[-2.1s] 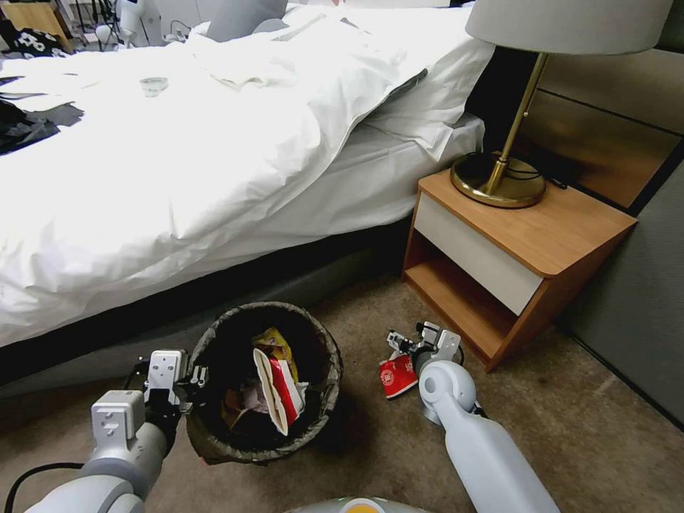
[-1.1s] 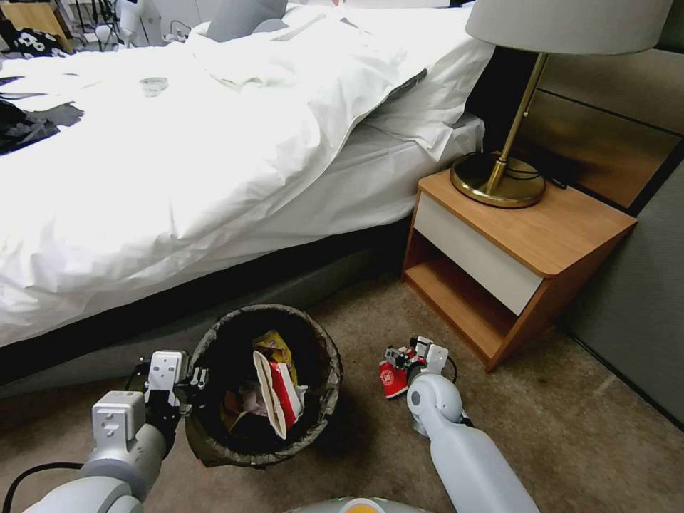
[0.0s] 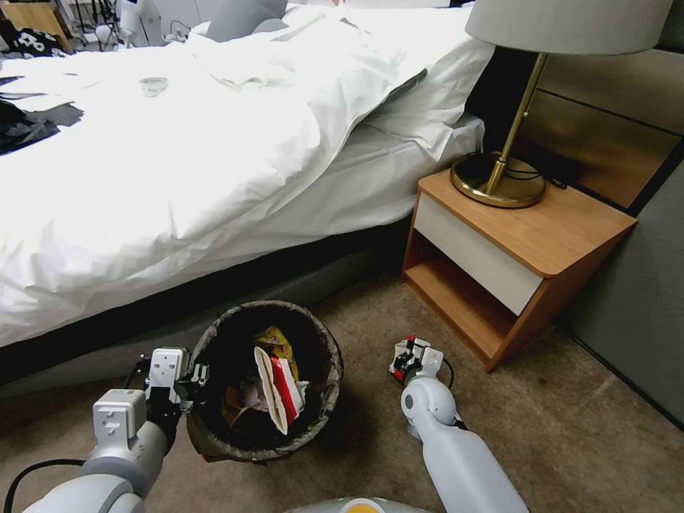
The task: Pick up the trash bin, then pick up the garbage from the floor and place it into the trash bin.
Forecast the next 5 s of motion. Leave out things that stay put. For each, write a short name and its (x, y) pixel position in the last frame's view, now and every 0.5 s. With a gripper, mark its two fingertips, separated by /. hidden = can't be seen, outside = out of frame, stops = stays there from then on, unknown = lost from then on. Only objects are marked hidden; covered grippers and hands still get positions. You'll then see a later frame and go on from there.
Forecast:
crushed red and white paper cup: (407, 360) (418, 331) (423, 267) (354, 259) (291, 290) (280, 332) (281, 373) (282, 389) (282, 388) (280, 385) (277, 383)
robot's right gripper: (406, 354)/(406, 354) (421, 325)/(421, 325) (429, 268)/(429, 268) (364, 259)/(364, 260) (299, 302)/(298, 302) (296, 336)/(292, 340) (306, 340)/(280, 373) (343, 293)/(300, 338) (442, 259)/(390, 275) (483, 299)/(427, 308) (483, 297)/(428, 305)

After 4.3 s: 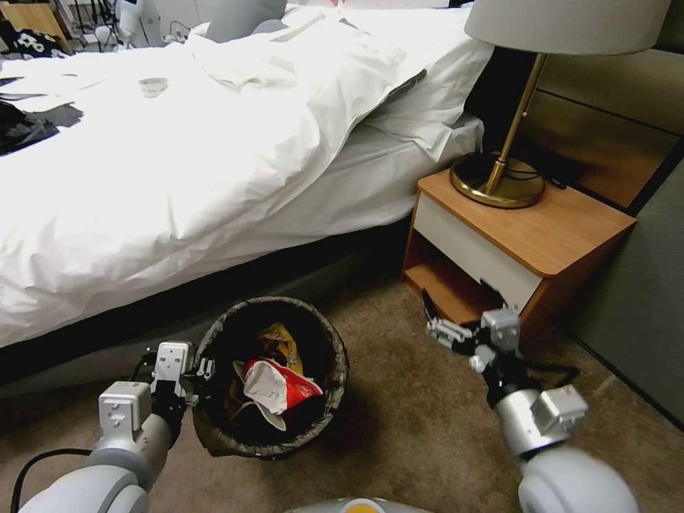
shiny gold foil wrapper: hidden hidden (341, 423) (357, 424) (385, 426) (414, 433) (437, 442) (445, 446) stops
robot's right gripper: (481, 283)/(426, 293) (486, 297)/(430, 305) (485, 298)/(430, 305) (484, 300)/(430, 308) (483, 306)/(429, 313) (484, 308)/(431, 316) (482, 304)/(432, 318) (463, 334)/(430, 366) (446, 388)/(421, 425) (445, 419)/(424, 458) (450, 423)/(429, 459)

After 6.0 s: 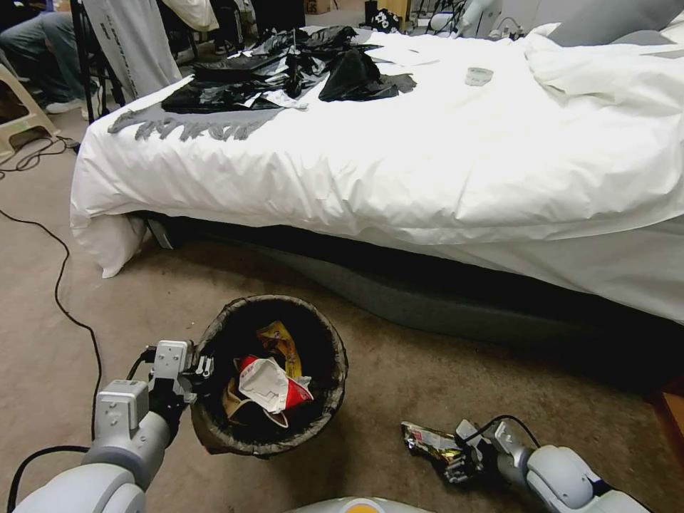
shiny gold foil wrapper: (445, 446) (444, 444) (444, 441) (442, 439) (438, 431) (416, 373) (382, 302) (343, 266) (303, 293) (278, 321) (269, 343)
robot's right gripper: (456, 431)/(433, 462) (454, 431)/(432, 462) (453, 432)/(435, 456) (447, 437)/(439, 449) (439, 433)/(438, 433) (412, 363)/(412, 363) (389, 301)/(389, 301) (346, 274)/(346, 274) (297, 320)/(297, 321) (278, 343)/(278, 343) (278, 339)/(265, 355)

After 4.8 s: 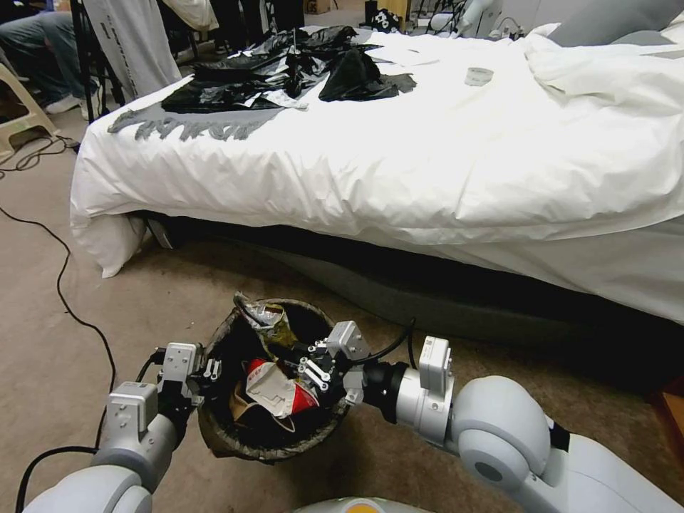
crushed red and white paper cup: (280, 389) (281, 388) (281, 388) (280, 384) (278, 380) (277, 381) (275, 382) (274, 382) (274, 379) stops
shiny gold foil wrapper: (269, 330) (268, 361) (267, 392) (266, 390) (265, 387) (264, 388) (264, 389) (264, 388) (263, 386) stops
robot's right gripper: (275, 345)/(272, 350) (289, 329)/(262, 364) (320, 305)/(277, 358) (438, 230)/(383, 253) (535, 259)/(468, 265) (555, 291)/(486, 293) (549, 300)/(482, 302) (534, 306)/(471, 308) stops

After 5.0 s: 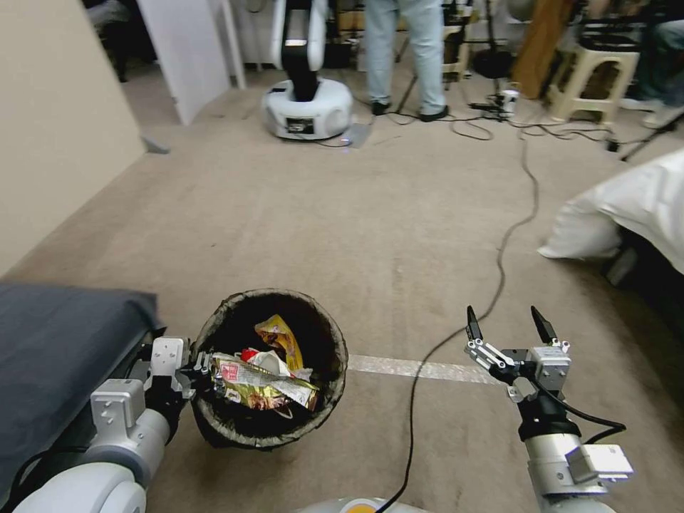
trash bin with black liner: (270, 369) (276, 364) (281, 360) (287, 357) (293, 364) (300, 371) (301, 374) (298, 373) stops
crushed red and white paper cup: (273, 375) (279, 371) (285, 366) (290, 363) (295, 366) (299, 370) (297, 369) stops
shiny gold foil wrapper: (262, 382) (268, 377) (274, 373) (280, 371) (287, 376) (294, 382) stops
robot's left gripper: (208, 335)/(210, 335) (219, 329)/(221, 329) (229, 318)/(231, 318) (229, 325)/(230, 325) (233, 341)/(234, 340) (250, 348)/(251, 348) (254, 353)/(255, 352) (243, 353)/(263, 350) (227, 350)/(269, 345) (209, 336)/(255, 332) (135, 318)/(197, 317)
robot's right gripper: (532, 309)/(470, 309) (531, 312)/(470, 311) (513, 313)/(456, 312) (517, 315)/(460, 310) (523, 320)/(464, 314) (527, 320)/(468, 313) (527, 321)/(468, 314) (523, 322)/(465, 315) (518, 323)/(460, 316) (518, 322)/(461, 315) (543, 328)/(479, 322)

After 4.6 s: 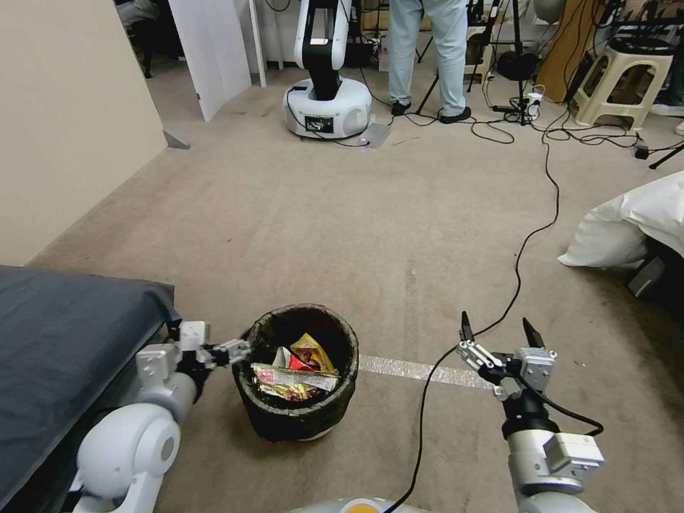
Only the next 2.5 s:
robot's left gripper: (199, 330)/(247, 327) (128, 323)/(192, 321) stops
robot's right gripper: (524, 320)/(466, 314) (547, 333)/(483, 327) (568, 355)/(499, 347) stops

